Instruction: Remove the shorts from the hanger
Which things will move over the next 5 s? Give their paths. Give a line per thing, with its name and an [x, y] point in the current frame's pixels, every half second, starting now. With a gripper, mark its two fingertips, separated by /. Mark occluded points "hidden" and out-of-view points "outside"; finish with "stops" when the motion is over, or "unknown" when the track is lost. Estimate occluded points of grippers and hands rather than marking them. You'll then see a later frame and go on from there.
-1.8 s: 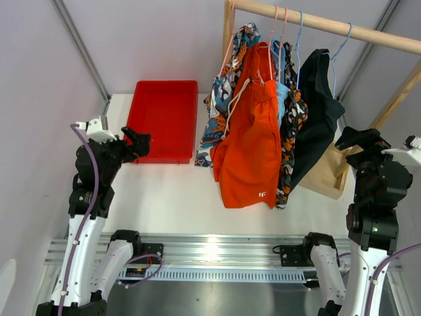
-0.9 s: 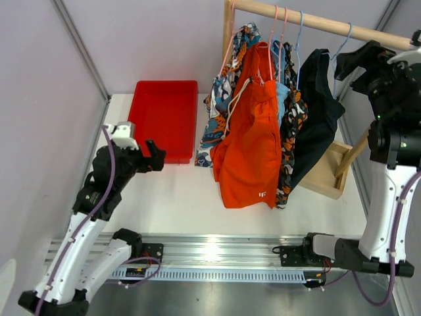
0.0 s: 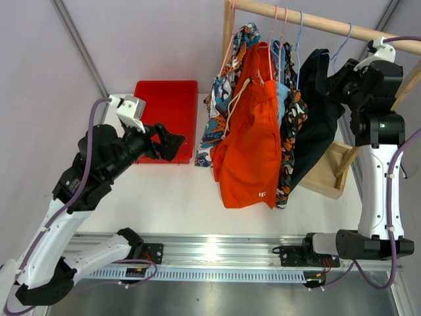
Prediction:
dark navy shorts: [314, 118] [316, 120] [329, 119] [324, 128] [323, 128] [310, 160] [303, 192] [286, 217] [247, 236] [203, 200] [159, 137]
blue wire hanger: [334, 72] [343, 72] [368, 79] [356, 89] [352, 91] [343, 114] [343, 142] [350, 110] [354, 74] [356, 84] [352, 82]
robot's left gripper: [160, 129]/[184, 137] [214, 137]/[238, 156] [301, 166]/[318, 196] [331, 170]/[347, 196] [336, 181]/[336, 181] [303, 250]/[303, 250] [319, 178]/[319, 178] [276, 252]/[276, 252] [217, 231]/[217, 231] [185, 164]/[185, 164] [149, 88]/[149, 88]
robot's right gripper: [327, 80]/[331, 81] [336, 77]/[336, 77] [355, 82]/[355, 82] [344, 95]/[344, 95] [341, 97]/[342, 97] [338, 104]/[338, 104] [334, 137]/[334, 138] [357, 103]/[357, 103] [350, 70]/[350, 70] [346, 88]/[349, 90] [325, 112]/[348, 125]

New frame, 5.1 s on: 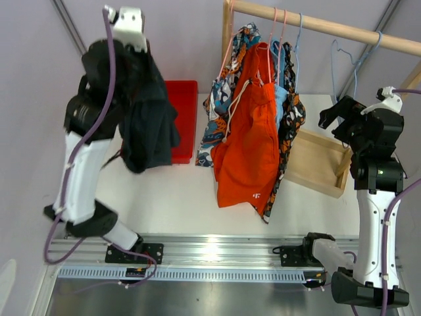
dark navy shorts: [146, 115] [173, 94] [166, 111] [162, 126] stops
orange and black camouflage shorts: [285, 128] [285, 128] [285, 128] [285, 128] [286, 129] [290, 130] [296, 126] [306, 128] [304, 135] [301, 140] [292, 155]
blue wire hanger: [350, 80] [350, 87] [345, 87] [347, 89] [348, 88] [352, 87] [350, 88] [354, 87] [355, 87] [353, 87] [358, 87]
blue wire hanger: [295, 68] [295, 68] [295, 68] [295, 68] [295, 68] [298, 69] [313, 69] [335, 76] [332, 87] [327, 91] [329, 110]
robot's left gripper: [148, 55]/[148, 55] [142, 42]/[142, 42] [132, 66]/[147, 66] [140, 115]/[164, 113] [131, 145]/[156, 143] [133, 152]/[158, 150] [192, 137]/[217, 150] [290, 156]/[307, 183] [319, 159]/[329, 175] [305, 186]/[305, 186] [291, 217]/[291, 217]
robot's right gripper: [323, 112]/[347, 125] [318, 117]/[342, 128] [323, 111]/[349, 123] [310, 72]/[334, 79] [291, 66]/[306, 70] [296, 69]/[296, 69] [315, 66]/[315, 66] [331, 74]/[331, 74] [327, 89]/[327, 89] [325, 91]/[325, 91] [329, 100]/[329, 100]

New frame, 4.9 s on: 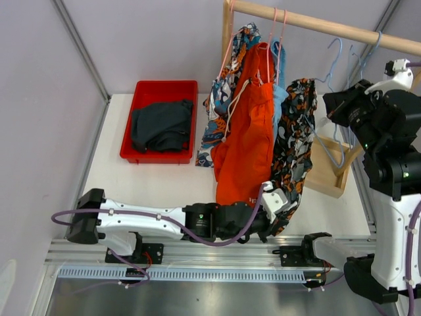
orange and black camouflage shorts: [293, 153] [289, 167] [271, 203] [230, 205] [178, 160] [132, 118] [154, 119] [158, 123] stops
light blue shorts: [272, 116] [271, 116] [270, 116] [266, 118] [263, 122] [260, 124] [265, 118] stops
orange shorts: [245, 133] [245, 133] [243, 132] [239, 130] [235, 131] [232, 132] [236, 136] [237, 136] stops
blue wire hanger: [328, 107] [335, 123] [337, 103] [337, 72] [337, 80] [337, 86] [336, 81] [341, 83] [341, 86] [338, 86] [335, 84]
robot's left gripper: [288, 221]/[288, 221] [292, 144]/[292, 144] [235, 248]/[235, 248] [199, 206]/[199, 206] [147, 128]/[147, 128] [133, 44]/[133, 44] [137, 51]/[154, 51] [142, 87]/[167, 86] [133, 135]/[158, 135] [132, 160]/[157, 160] [133, 162]/[157, 162]
robot's right gripper: [328, 95]/[328, 95] [340, 143]/[340, 143] [341, 90]/[341, 90] [347, 61]/[347, 61] [340, 84]/[340, 84] [338, 88]/[338, 88] [317, 111]/[339, 124] [332, 88]/[356, 97] [280, 64]/[300, 72] [268, 61]/[285, 68] [271, 64]/[272, 65]

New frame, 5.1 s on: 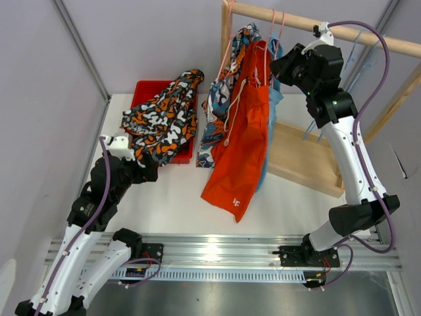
light blue shorts: [268, 115] [286, 115] [293, 130] [294, 135] [294, 138] [286, 161] [271, 182] [256, 182] [213, 197] [170, 182] [154, 129]
orange shorts: [241, 135] [245, 136] [247, 136] [247, 136] [247, 136] [246, 136] [244, 134] [242, 128] [243, 121] [240, 131] [239, 137]
blue wire hanger: [352, 89] [349, 87] [351, 88] [356, 89] [356, 89] [357, 89] [358, 89] [357, 89] [353, 89] [350, 90] [367, 96]
blue wire hanger: [334, 84] [333, 84] [335, 84] [341, 84] [342, 84] [341, 84] [342, 84] [342, 84] [342, 84] [339, 89] [355, 89]
pink wire hanger: [275, 61] [304, 61] [308, 71] [314, 82] [315, 89] [318, 113] [328, 136] [333, 100] [328, 74] [318, 90] [315, 87]
robot's left gripper: [133, 162]/[157, 162] [165, 137]/[190, 146] [264, 156]/[282, 181] [295, 157]/[313, 182] [302, 180]/[302, 180] [279, 223]/[279, 223] [281, 145]/[281, 145] [233, 234]/[233, 234] [183, 195]/[183, 195] [141, 130]/[141, 130] [125, 46]/[125, 46]
robot's right gripper: [272, 64]/[273, 64] [300, 64]/[301, 64] [306, 73]/[307, 73] [309, 83]/[310, 83] [312, 83]/[312, 84] [318, 85]/[319, 85] [328, 137]/[329, 137] [331, 80]/[332, 80] [326, 65]/[326, 66] [319, 87]/[320, 88] [299, 109]/[317, 117]

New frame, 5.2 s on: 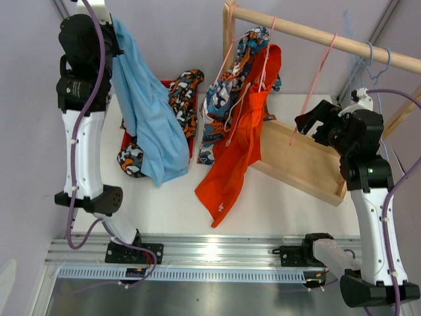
light blue shorts: [149, 111] [155, 137] [157, 142] stops
orange shorts: [239, 140] [240, 140] [240, 140] [240, 140] [240, 140] [245, 137] [259, 126] [268, 127] [273, 132] stops
blue wire hanger: [374, 97] [369, 98] [361, 102] [354, 104] [350, 99] [363, 96] [363, 99] [358, 100] stops
blue wire hanger: [360, 89] [354, 95] [348, 98] [343, 99] [341, 97] [347, 94] [344, 95] [343, 95] [345, 97] [348, 99] [349, 99]
pink wire hanger: [265, 66] [265, 66] [265, 66] [265, 66] [265, 66] [262, 66] [281, 58] [293, 60] [297, 66] [297, 70] [301, 82]
robot's left gripper: [107, 30]/[107, 30] [141, 99]/[163, 98] [132, 119]/[158, 119] [133, 164]/[158, 164] [134, 163]/[158, 162] [135, 162]/[160, 163] [191, 137]/[215, 151] [283, 160]/[300, 188] [295, 161]/[311, 183] [305, 169]/[308, 172] [299, 206]/[299, 206]
robot's right gripper: [298, 118]/[319, 127] [311, 114]/[333, 119] [292, 70]/[309, 70] [258, 59]/[277, 62] [250, 70]/[261, 71] [257, 74]/[257, 74] [276, 59]/[276, 59] [282, 69]/[283, 69] [286, 76]/[287, 76] [282, 81]/[282, 81] [289, 77]/[289, 77]

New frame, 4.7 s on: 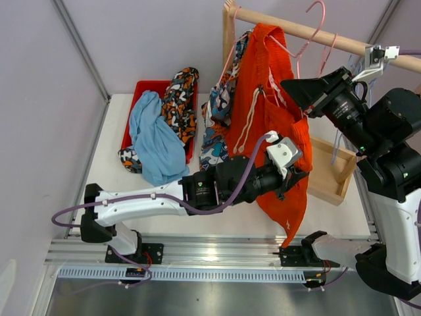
orange shorts: [272, 130] [269, 132] [264, 149] [251, 185] [228, 199] [165, 169] [130, 132] [141, 134] [151, 136] stops
teal and orange patterned shorts: [230, 101] [230, 101] [230, 101] [231, 101] [231, 101] [230, 104] [229, 108] [227, 113] [225, 118] stops
pink wire hanger: [296, 70] [305, 92] [315, 122] [316, 135] [296, 71] [298, 83] [298, 92] [297, 93] [296, 93] [293, 91] [289, 91]
pink wire hanger: [232, 52] [232, 52] [232, 52] [232, 52] [232, 52] [230, 54] [228, 58] [226, 61] [224, 65] stops
robot's left gripper: [308, 172]/[308, 172] [287, 243]/[287, 243] [272, 188]/[272, 188] [239, 194]/[239, 194] [185, 203]/[185, 203] [132, 134]/[132, 134] [123, 50]/[123, 50] [145, 84]/[167, 80] [119, 93]/[146, 89] [127, 153]/[152, 151] [125, 163]/[150, 161]
robot's right gripper: [283, 81]/[284, 81] [293, 78]/[293, 78] [303, 125]/[303, 125] [315, 120]/[315, 120] [288, 68]/[289, 68] [289, 86]/[289, 86] [291, 95]/[291, 95] [277, 118]/[295, 125] [293, 91]/[311, 93] [230, 55]/[250, 57] [210, 69]/[229, 73]

